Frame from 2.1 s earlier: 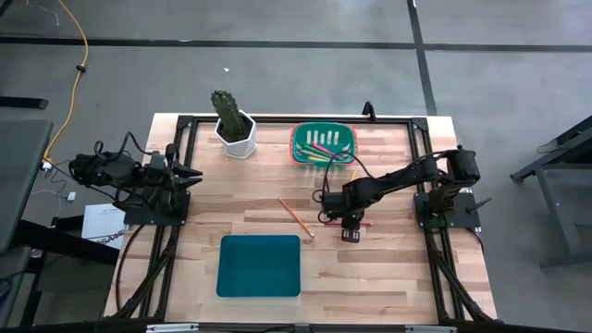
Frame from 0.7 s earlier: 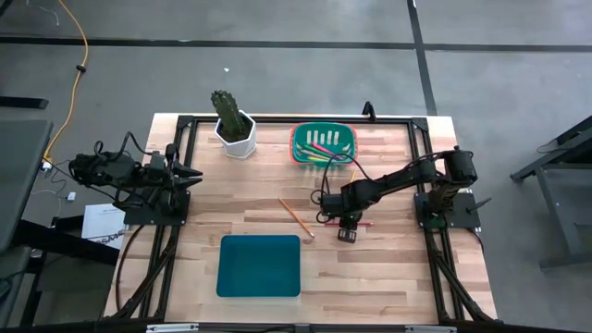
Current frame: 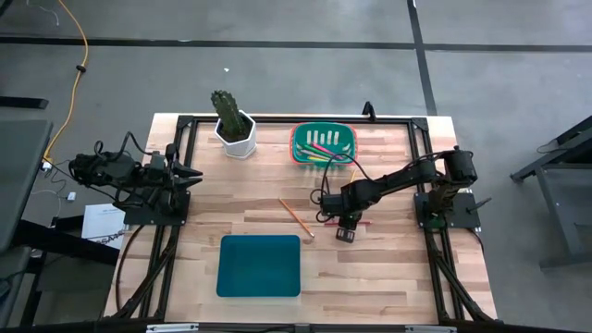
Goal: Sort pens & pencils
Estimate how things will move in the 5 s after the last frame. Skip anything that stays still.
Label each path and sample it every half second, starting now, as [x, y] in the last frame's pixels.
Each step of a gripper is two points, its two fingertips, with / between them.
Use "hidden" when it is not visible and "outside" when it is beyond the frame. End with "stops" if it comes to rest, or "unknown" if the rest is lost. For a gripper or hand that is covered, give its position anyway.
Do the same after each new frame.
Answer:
red pencil: [348, 223] [347, 222] [345, 224] [328, 224] [313, 222] [302, 221] [291, 229] [282, 240] [276, 243] [276, 255] [278, 270]
robot's left gripper: [203, 176]/[203, 180] [203, 176]/[203, 180] [203, 176]/[203, 180] [203, 176]/[203, 180] [202, 181]/[201, 185] [223, 201]/[222, 205] [234, 201]/[233, 206] stops
robot's right gripper: [346, 223]/[347, 219] [345, 224]/[346, 220] [345, 225]/[345, 225] [326, 226]/[326, 226] [311, 223]/[311, 223] [302, 222]/[302, 222] [290, 230]/[290, 230] [282, 241]/[282, 241] [275, 243]/[275, 243] [275, 247]/[274, 244] [276, 238]/[275, 234]

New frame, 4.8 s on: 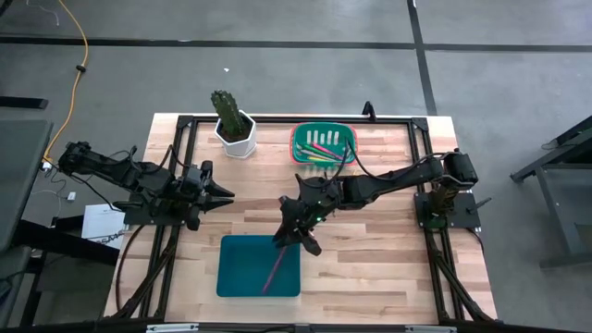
robot's left gripper: [235, 197]/[234, 201] [235, 197]/[234, 201] [235, 198]/[234, 202] [234, 202]/[233, 206] [247, 218]/[246, 223] [254, 209]/[253, 213] [257, 214]/[256, 218] [257, 215]/[256, 219] [269, 214]/[268, 218] [280, 212]/[278, 215] [285, 211]/[283, 214]
robot's right gripper: [276, 248]/[274, 243] [287, 213]/[288, 208] [309, 199]/[312, 196] [303, 214]/[306, 211] [300, 211]/[303, 207] [305, 220]/[307, 217] [305, 227]/[307, 223] [299, 222]/[301, 218] [298, 186]/[300, 182] [299, 187]/[301, 183] [316, 165]/[318, 161]

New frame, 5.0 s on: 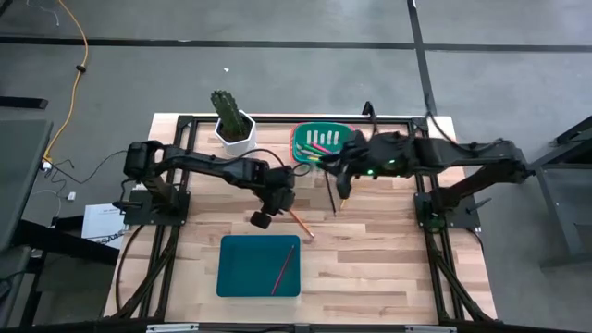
robot's left gripper: [285, 211]/[283, 214] [290, 207]/[288, 211] [293, 207]/[290, 210] [289, 209]/[286, 211] [291, 208]/[288, 211] [291, 208]/[286, 213] [288, 209]/[284, 213] [296, 205]/[292, 209] stops
robot's right gripper: [316, 165]/[318, 161] [340, 153]/[341, 148] [352, 153]/[353, 149] stops

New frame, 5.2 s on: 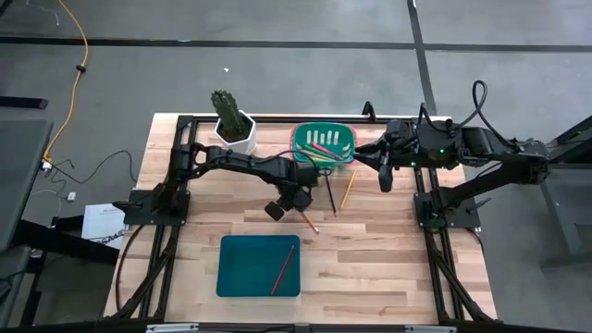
orange pencil: [302, 213] [302, 211] [302, 211] [301, 211] [300, 210] [299, 209] [294, 214] [286, 227] [277, 241] [271, 253] [267, 261]
robot's left gripper: [297, 204]/[293, 208] [295, 205]/[291, 208] [295, 205]/[291, 209] [293, 206]/[291, 208] [291, 207]/[291, 207] [291, 205]/[291, 206] [284, 205]/[283, 206] [269, 217]/[269, 218] [261, 234]/[260, 235] [256, 249]/[256, 250] [252, 256]/[252, 257]

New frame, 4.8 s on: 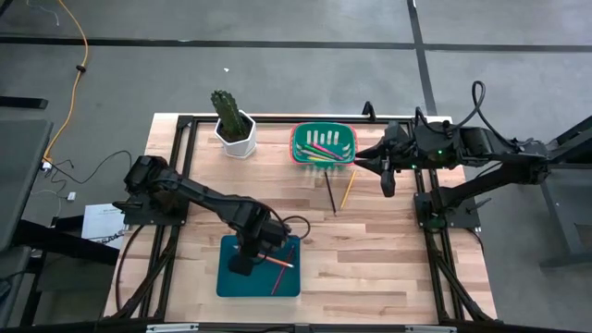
robot's left gripper: [253, 254]/[252, 255] [252, 256]/[251, 259] [256, 245]/[253, 253] [252, 201]/[251, 207] [191, 144]/[190, 151] [173, 147]/[172, 154] [194, 166]/[193, 172] [201, 171]/[200, 176] stops
robot's right gripper: [354, 162]/[355, 157] [354, 164]/[355, 158] [354, 164]/[355, 159] [361, 160]/[362, 154] [400, 144]/[398, 139] [377, 151]/[376, 148] [354, 166]/[356, 165] [343, 180]/[345, 181] [344, 190]/[348, 191] [343, 197]/[347, 199] [345, 190]/[349, 192]

